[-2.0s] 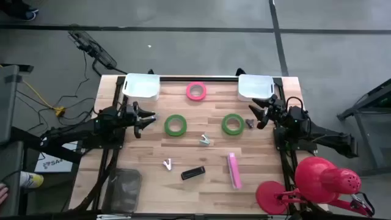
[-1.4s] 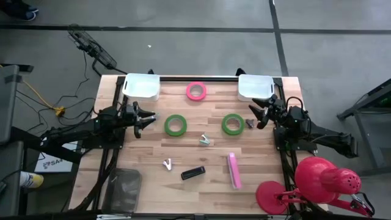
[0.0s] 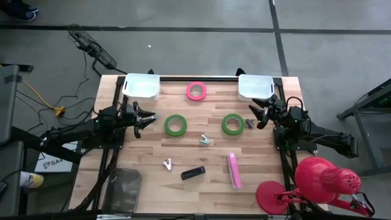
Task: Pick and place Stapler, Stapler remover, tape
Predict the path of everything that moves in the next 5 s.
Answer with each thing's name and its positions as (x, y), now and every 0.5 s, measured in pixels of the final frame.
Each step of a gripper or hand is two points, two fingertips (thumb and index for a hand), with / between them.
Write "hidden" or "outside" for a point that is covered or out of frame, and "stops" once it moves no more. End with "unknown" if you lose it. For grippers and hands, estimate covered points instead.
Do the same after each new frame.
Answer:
robot's right gripper: (248, 105)/(252, 99) (248, 105)/(252, 99) (248, 105)/(252, 99) (248, 105)/(252, 99) (248, 105)/(252, 99) (248, 107)/(249, 103) (245, 108)/(248, 103) (237, 111)/(242, 108) (237, 115)/(245, 110) (238, 120)/(245, 114) (238, 122)/(242, 113)

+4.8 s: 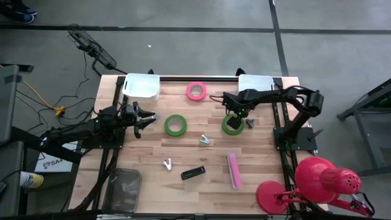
green tape roll: (233, 124) (233, 124) (233, 124) (233, 124) (232, 123) (227, 123) (232, 109) (238, 99) (245, 92) (253, 85) (258, 83)
robot's right gripper: (237, 121)/(243, 113) (236, 124)/(240, 116) (237, 121)/(240, 116) (238, 119)/(240, 117) (236, 120)/(238, 119) (233, 120)/(235, 118) (236, 106)/(238, 105) (244, 95)/(247, 95) (254, 89)/(257, 90) (264, 85)/(266, 86) (268, 81)/(271, 81)

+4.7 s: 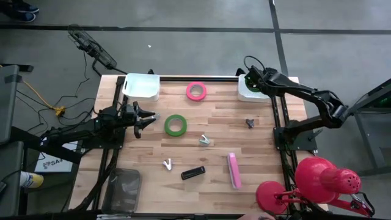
green tape roll: (256, 82) (259, 84) (261, 86) (263, 88) stops
robot's right gripper: (265, 83)/(268, 84) (266, 85)/(269, 86) (274, 90)/(277, 91) (273, 90)/(277, 93) (273, 89)/(277, 91) (271, 87)/(279, 90) (270, 86)/(280, 88) (257, 84)/(267, 83) (234, 89)/(240, 83) (229, 95)/(233, 87) (229, 94)/(233, 87)

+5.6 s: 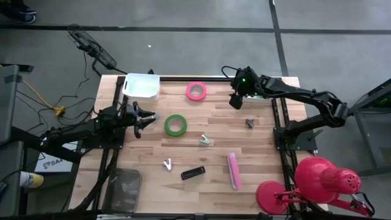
green tape roll: (175, 125) (175, 125) (175, 125) (175, 125) (175, 125) (175, 126) (175, 127) (175, 128) (180, 122) (188, 111) (196, 101)
robot's left gripper: (156, 115)/(156, 120) (156, 116)/(156, 121) (154, 110)/(155, 112) (155, 106)/(159, 108) (164, 113)/(170, 113) (162, 123)/(170, 123) (163, 127)/(171, 127) (163, 129)/(169, 129) (165, 129)/(167, 129) (176, 114)/(178, 115) (193, 90)/(195, 92)
robot's right gripper: (230, 95)/(234, 87) (229, 95)/(234, 87) (230, 94)/(235, 86) (232, 96)/(236, 88) (242, 97)/(247, 89) (242, 98)/(247, 90) (242, 98)/(247, 90) (242, 98)/(247, 90) (242, 98)/(247, 90) (236, 104)/(239, 96) (226, 108)/(226, 100)

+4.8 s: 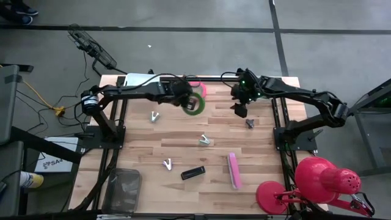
green tape roll: (193, 104) (199, 98) (206, 92) (211, 87) (212, 86) (213, 84) (221, 79) (236, 78) (248, 78) (250, 80) (252, 83)
robot's left gripper: (185, 99)/(188, 100) (199, 83)/(200, 84) (204, 79)/(205, 81) (206, 78)/(208, 80) (207, 77)/(209, 79) (206, 77)/(209, 81) (202, 75)/(205, 79) (194, 73)/(197, 78) (192, 75)/(195, 80) stops
robot's right gripper: (230, 108)/(231, 100) (220, 105)/(220, 97) (215, 98)/(215, 89) (214, 99)/(213, 91) (214, 97)/(213, 93) (213, 95)/(212, 92) (217, 88)/(217, 85) (230, 83)/(231, 82) (243, 81)/(245, 80) (244, 86)/(246, 85) (245, 89)/(247, 88)

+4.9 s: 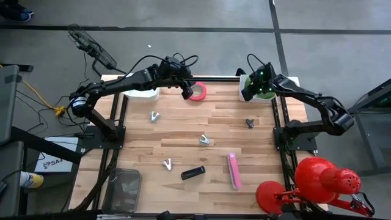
hand on the left: outside outside outside outside outside outside outside outside outside (170, 215)/(169, 207) (181, 207)/(178, 198)
robot's left gripper: (193, 77)/(196, 82) (192, 77)/(195, 83) (192, 78)/(195, 83) (192, 78)/(195, 84) (192, 78)/(195, 84) (192, 78)/(195, 83) (192, 78)/(194, 84) (192, 83)/(195, 88) (193, 93)/(194, 99) (188, 93)/(187, 102) (194, 89)/(192, 98)
robot's right gripper: (244, 89)/(246, 88) (246, 86)/(249, 86) (244, 86)/(248, 85) (243, 86)/(249, 85) (244, 84)/(251, 84) (248, 83)/(254, 82) (243, 87)/(248, 86) (231, 85)/(235, 82) stops

